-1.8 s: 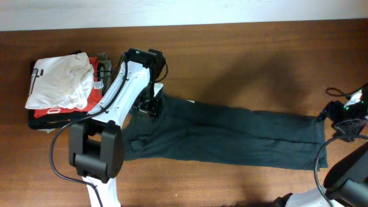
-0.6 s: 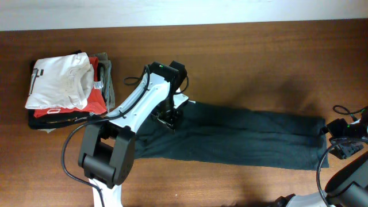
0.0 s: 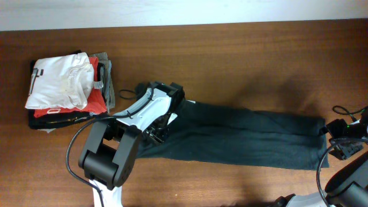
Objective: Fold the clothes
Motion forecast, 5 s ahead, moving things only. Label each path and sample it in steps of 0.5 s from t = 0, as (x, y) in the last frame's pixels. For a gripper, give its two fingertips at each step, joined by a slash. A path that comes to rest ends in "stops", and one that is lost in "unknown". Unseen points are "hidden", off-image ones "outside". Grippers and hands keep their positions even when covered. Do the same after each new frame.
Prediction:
dark Nike T-shirt: (215, 132) (215, 132) (206, 131) (196, 130) (200, 128) (203, 126) (202, 126) (202, 126) (199, 129) (190, 129) (191, 127)
robot's left gripper: (146, 138)/(155, 145) (155, 146)/(155, 146) (140, 116)/(150, 118) (122, 120)/(126, 120) (121, 95)/(125, 95) (118, 96)/(129, 96) (117, 96)/(133, 95) (115, 96)/(134, 95) (141, 127)/(162, 127) (138, 116)/(138, 116) (201, 123)/(206, 125)
robot's right gripper: (319, 136)/(330, 152) (319, 136)/(330, 152) (315, 130)/(326, 146) (293, 131)/(305, 143) (314, 110)/(314, 110) (212, 108)/(226, 109) (210, 127)/(210, 127) (198, 129)/(214, 127) (232, 103)/(246, 104) (239, 103)/(252, 105) (249, 101)/(265, 105)

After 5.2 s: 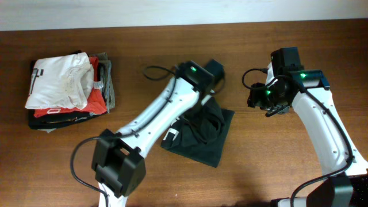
dark Nike T-shirt: (200, 131) (200, 131) (199, 131) (199, 131) (198, 132) (194, 128) (187, 121) (167, 102) (143, 84) (93, 78) (67, 78)
robot's left gripper: (181, 118)/(196, 128) (196, 156)/(196, 156) (200, 150)/(200, 150) (161, 98)/(166, 100) (157, 102)/(171, 107) (171, 138)/(174, 138) (155, 102)/(168, 99) (166, 129)/(179, 121) (133, 71)/(134, 70) (40, 88)/(56, 77) (62, 97)/(63, 97)
robot's right gripper: (249, 101)/(265, 105) (249, 103)/(265, 107) (246, 98)/(263, 103) (196, 109)/(206, 105) (232, 111)/(240, 111) (213, 120)/(216, 120) (210, 114)/(213, 114) (194, 126)/(197, 127) (209, 101)/(211, 102) (211, 106)/(214, 107) (212, 108)/(216, 109)

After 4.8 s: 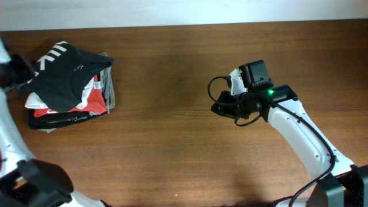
robot's left gripper: (28, 79)/(36, 73) (39, 82)/(75, 75) (74, 90)/(110, 96) (74, 91)/(110, 96) (74, 91)/(110, 96) (57, 67)/(99, 75) (89, 131)/(122, 134) stops
robot's right gripper: (212, 109)/(216, 110) (231, 81)/(241, 79) (262, 110)/(299, 101) (259, 131)/(291, 126) (254, 126)/(283, 123) stops

